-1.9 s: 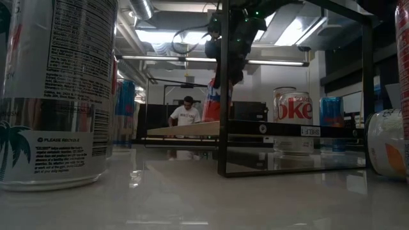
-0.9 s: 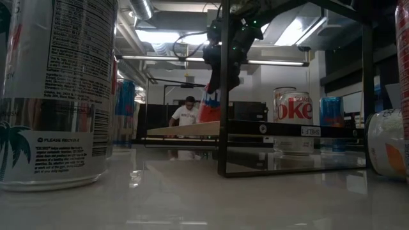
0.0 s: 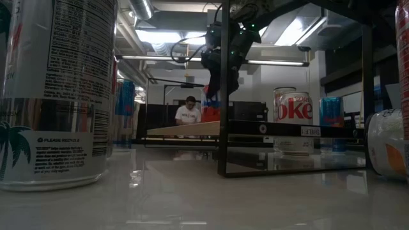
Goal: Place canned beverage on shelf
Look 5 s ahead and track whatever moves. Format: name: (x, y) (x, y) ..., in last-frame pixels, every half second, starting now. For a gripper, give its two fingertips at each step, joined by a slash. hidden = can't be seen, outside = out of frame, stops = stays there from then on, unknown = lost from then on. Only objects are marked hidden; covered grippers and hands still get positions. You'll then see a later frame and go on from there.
robot's left gripper: (101, 52)/(101, 52) (101, 52)/(101, 52) (101, 52)/(101, 52) (101, 52)/(101, 52) (101, 19)/(101, 19) outside outside outside outside (142, 27)/(141, 8) (84, 73)/(81, 52)
robot's right gripper: (208, 96)/(214, 103) (208, 95)/(215, 102) (210, 96)/(217, 103) (215, 74)/(221, 83) (227, 31)/(230, 46) outside outside/(282, 7) (305, 5)/(292, 27) stops

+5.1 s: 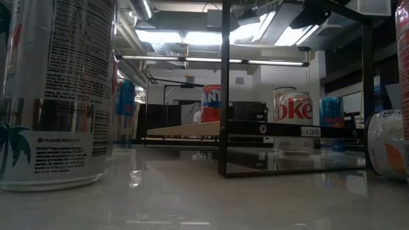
orange Fanta can: hidden hidden hidden hidden hidden hidden hidden (167, 29) (205, 41) (229, 56) (239, 71)
robot's left gripper: (78, 79)/(75, 59) (63, 108)/(57, 92) (36, 132)/(20, 118) (30, 138)/(21, 124) (14, 151)/(1, 143) (21, 134)/(12, 119) (78, 92)/(78, 70) (168, 46)/(177, 27) (218, 46)/(232, 26) (249, 63)/(268, 48) (253, 77)/(271, 64)
robot's right gripper: (305, 6)/(291, 28) (305, 6)/(291, 28) (305, 6)/(291, 28) (305, 6)/(291, 28) (305, 6)/(291, 28) (305, 6)/(291, 28) (305, 6)/(291, 28) outside/(285, 21) outside/(270, 13) outside/(258, 19) outside/(258, 18)

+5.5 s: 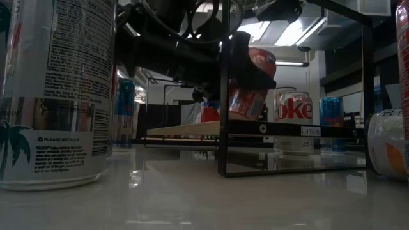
orange Fanta can: (250, 85) (249, 86) (247, 87) (247, 86) (248, 86) (248, 86) (248, 86) (249, 86) (249, 86) (254, 83) (267, 84)
robot's left gripper: (252, 94)/(271, 84) (251, 95)/(271, 85) (251, 96)/(271, 87) (252, 96)/(271, 86) (252, 95)/(271, 86) (252, 95)/(271, 86) (252, 95)/(271, 86) (252, 95)/(271, 86) (250, 96)/(274, 85) (251, 81)/(275, 69) (239, 80)/(260, 75)
robot's right gripper: outside/(258, 20) (269, 30)/(262, 46) (260, 51)/(250, 63) (257, 45)/(248, 61) (260, 45)/(251, 58) (259, 52)/(249, 69) (260, 70)/(248, 85) (259, 71)/(248, 84) (258, 70)/(248, 83) (265, 67)/(254, 81) (279, 67)/(266, 81)

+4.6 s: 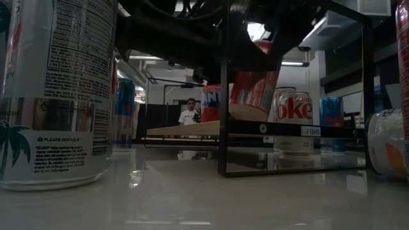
orange Fanta can: (255, 82) (270, 85) (278, 86) (277, 86) (277, 86) (279, 88) stops
robot's left gripper: (251, 78)/(275, 67) (237, 74)/(257, 67) (210, 42)/(219, 29) (197, 26)/(202, 5) (189, 18)/outside (186, 22)/outside (184, 22)/outside stops
robot's right gripper: (266, 62)/(255, 77) (281, 68)/(268, 82) (287, 70)/(274, 84) (286, 70)/(273, 84) (286, 70)/(273, 84) (291, 63)/(273, 84) (287, 52)/(269, 75) (278, 20)/(253, 42) (288, 31)/(249, 37) (306, 49)/(259, 51) (301, 70)/(256, 72)

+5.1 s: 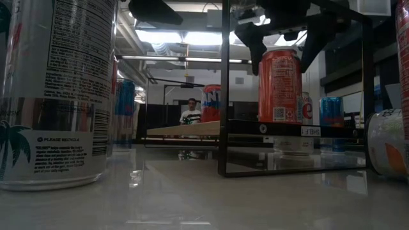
orange Fanta can: (280, 88) (280, 88) (279, 88) (275, 88) (273, 88) (273, 88) (273, 88) (273, 88) (273, 88) (269, 88) (266, 88)
robot's right gripper: (300, 71)/(256, 74) (299, 71)/(257, 75) (297, 69)/(258, 76) (279, 62)/(266, 80) (265, 60)/(274, 81) (277, 59)/(268, 79) (291, 64)/(257, 75) (295, 69)/(254, 76) (288, 74)/(259, 80) (273, 74)/(264, 84) (267, 74)/(265, 85)

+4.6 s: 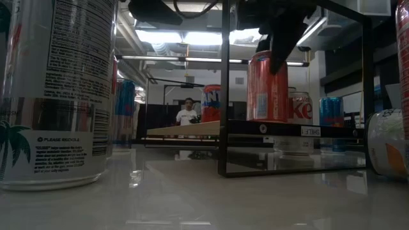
robot's right gripper: (270, 74)/(265, 85) (266, 73)/(264, 85) (267, 71)/(264, 85) (269, 69)/(265, 84) (270, 68)/(265, 86) (277, 53)/(260, 71) (285, 58)/(249, 63) (290, 64)/(247, 68) (289, 67)/(246, 72) (291, 67)/(248, 72) (285, 71)/(252, 74)

